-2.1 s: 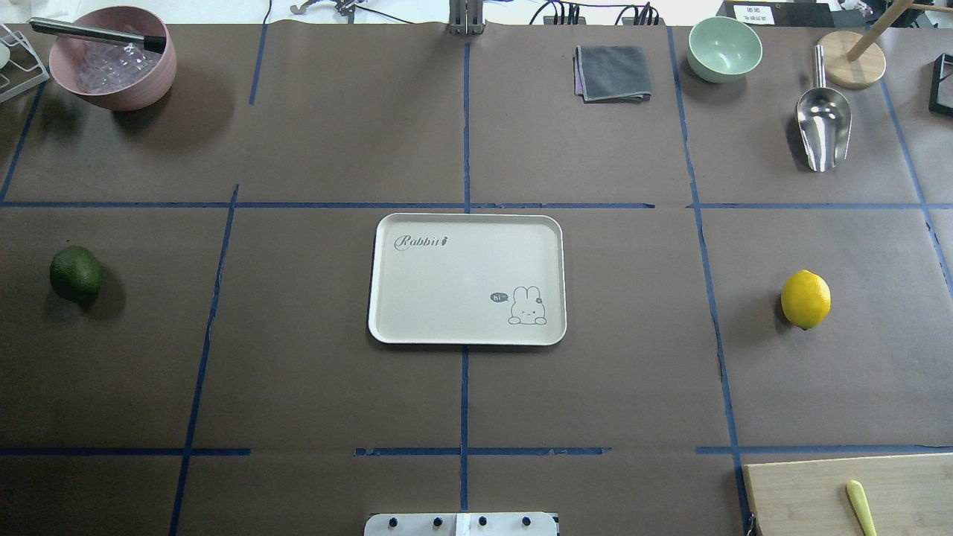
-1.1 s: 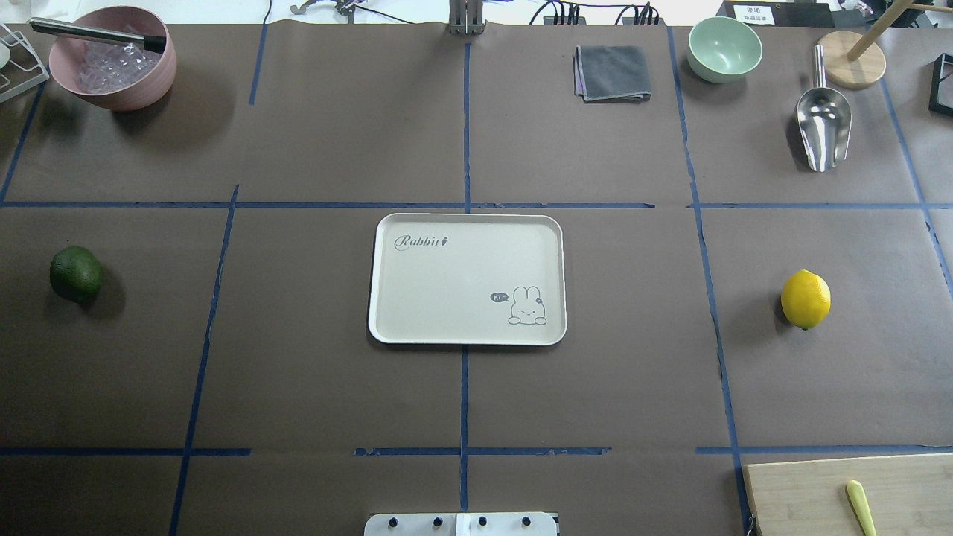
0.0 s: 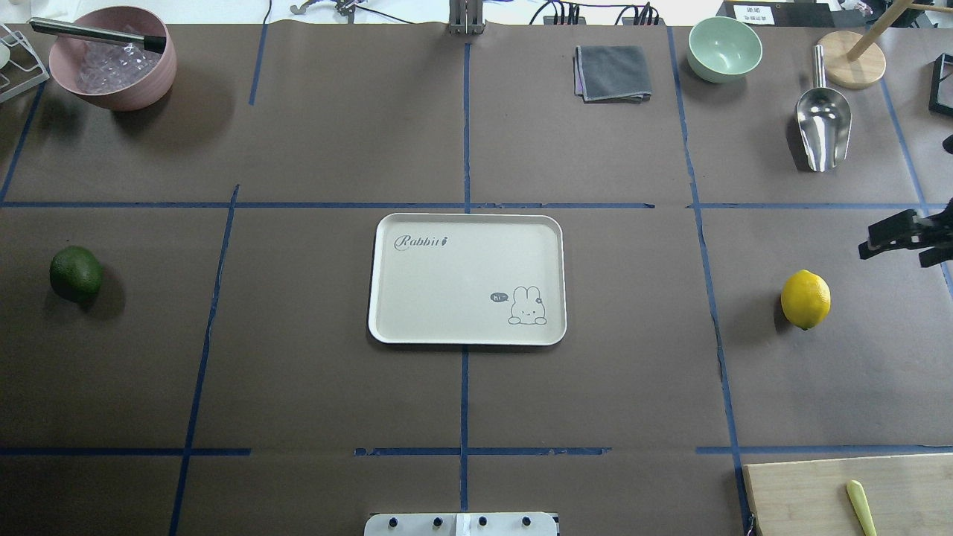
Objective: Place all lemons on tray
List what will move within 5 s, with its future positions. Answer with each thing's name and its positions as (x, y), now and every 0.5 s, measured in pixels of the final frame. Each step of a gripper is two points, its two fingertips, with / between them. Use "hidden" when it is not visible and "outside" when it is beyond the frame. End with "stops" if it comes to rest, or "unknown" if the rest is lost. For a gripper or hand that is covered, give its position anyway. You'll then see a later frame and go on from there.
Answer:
yellow lemon: (806, 299) (806, 299) (806, 299) (805, 299) (792, 297) (707, 278) (628, 266) (558, 264) (516, 270) (512, 280) (512, 281)
robot's right gripper: (864, 253)/(921, 261) (785, 290)/(841, 300) (779, 295)/(835, 304) (778, 296)/(834, 304) (774, 297)/(816, 303) (711, 272)/(749, 277) (577, 256)/(616, 262) (510, 258)/(548, 266) (495, 268)/(533, 275) (493, 277)/(530, 283) (483, 274)/(537, 283)

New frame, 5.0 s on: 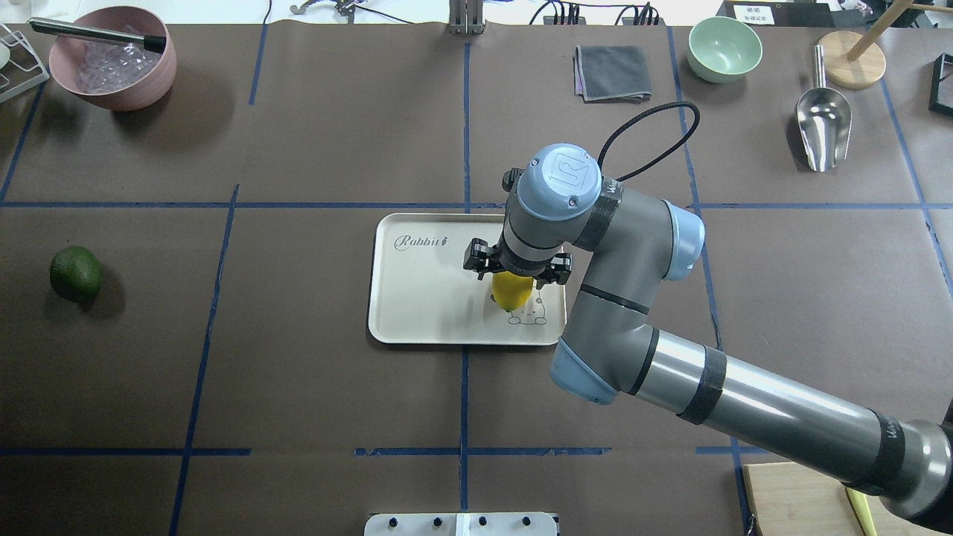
dark green lemon: (76, 274) (76, 274) (76, 274) (76, 274) (76, 274) (76, 274) (76, 274) (76, 274) (122, 250) (229, 242) (365, 263)
robot's left gripper: outside outside outside/(5, 266) outside/(55, 266) (31, 272)/(89, 271) (39, 272)/(96, 270) (47, 273)/(104, 272) (47, 276)/(103, 275) (79, 264)/(119, 264) (222, 233)/(259, 237) (370, 270)/(407, 280)
robot's right gripper: (483, 274)/(537, 282) (512, 249)/(568, 262) (657, 191)/(714, 211) (777, 186)/(832, 200) (788, 189)/(843, 202) (790, 190)/(845, 204) stops

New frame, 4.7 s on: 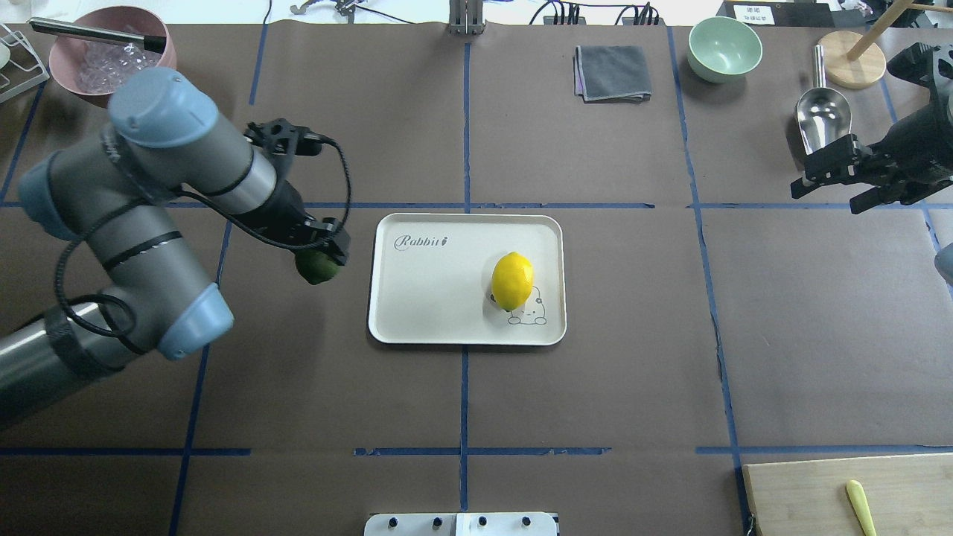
dark green lemon: (317, 256) (407, 269) (421, 274) (425, 278) (429, 281) stops
robot's left gripper: (304, 254)/(341, 261) (399, 269)/(437, 280) (402, 274)/(439, 285) (410, 276)/(446, 287) (412, 280)/(449, 290) (405, 276)/(456, 289) (397, 256)/(451, 268) (300, 230)/(358, 242) (86, 178)/(142, 205) outside outside
robot's right gripper: (794, 193)/(849, 207) (795, 195)/(850, 209) (794, 195)/(850, 208) (794, 195)/(850, 208) (794, 194)/(849, 208) (794, 194)/(849, 208) (795, 194)/(850, 207) (827, 183)/(883, 195) (907, 191)/outside outside outside

